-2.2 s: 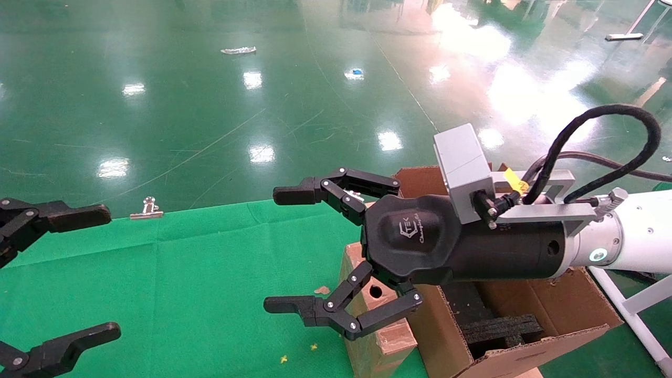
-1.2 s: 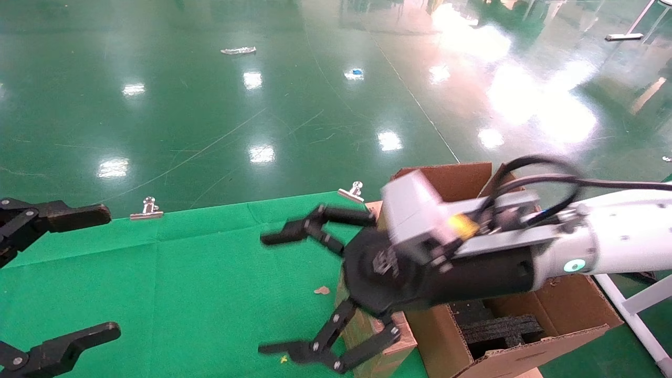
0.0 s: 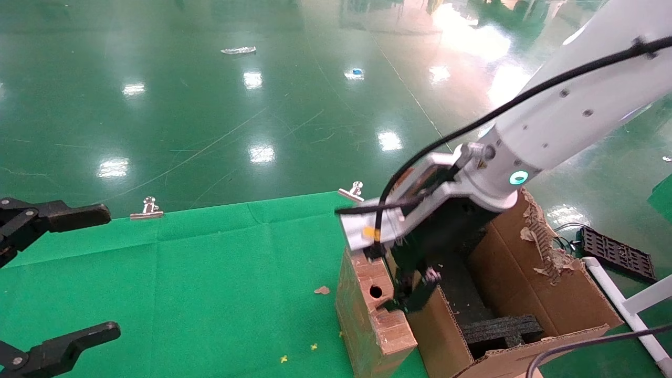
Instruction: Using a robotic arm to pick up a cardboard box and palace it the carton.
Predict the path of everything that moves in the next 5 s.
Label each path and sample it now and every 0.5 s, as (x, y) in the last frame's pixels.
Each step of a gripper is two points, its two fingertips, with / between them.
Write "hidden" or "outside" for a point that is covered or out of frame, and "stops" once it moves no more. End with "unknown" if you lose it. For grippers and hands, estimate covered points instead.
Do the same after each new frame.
small taped cardboard box: (373, 313) (373, 313) (373, 313) (374, 312) (376, 312) (367, 290) (355, 262) (446, 128) (523, 184) (529, 243) (519, 260)
robot's left gripper: outside/(23, 265) outside/(23, 265) outside/(23, 265) outside/(23, 265) outside/(24, 265) (35, 373)/(31, 269) (52, 344)/(48, 284) (58, 319)/(56, 303) (58, 314)/(57, 308) (57, 323)/(55, 299) (49, 351)/(45, 280)
robot's right gripper: (374, 312)/(355, 260) (392, 316)/(377, 265) (371, 304)/(387, 262) (360, 324)/(386, 290) (368, 328)/(392, 294) (374, 325)/(393, 299) (355, 250)/(364, 238) (449, 124)/(456, 119) (521, 187)/(529, 184) (530, 228)/(538, 226) (519, 251)/(527, 249)

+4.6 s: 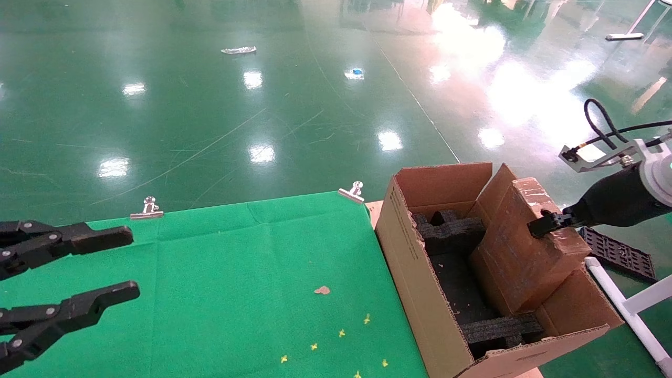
small taped cardboard box: (527, 249) (517, 262) (510, 272) (508, 274) (496, 282) (486, 288) stops
robot's left gripper: (56, 328)/(54, 295) (46, 356)/(41, 277) outside/(27, 267) outside/(23, 265) stops
robot's right gripper: (529, 232)/(537, 230) (517, 257)/(524, 255) (508, 278)/(514, 276) (511, 276)/(518, 274) (509, 271)/(524, 266) (504, 233)/(531, 225) (509, 146)/(542, 133) (474, 136)/(503, 118) (394, 166)/(414, 141) (332, 204)/(347, 166) (292, 257)/(300, 196)

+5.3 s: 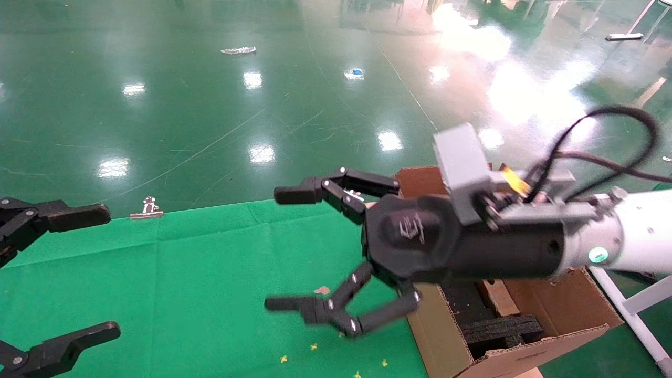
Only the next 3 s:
robot's right gripper: (281, 298)/(285, 217) (279, 315)/(282, 225) (280, 309)/(283, 222) stops

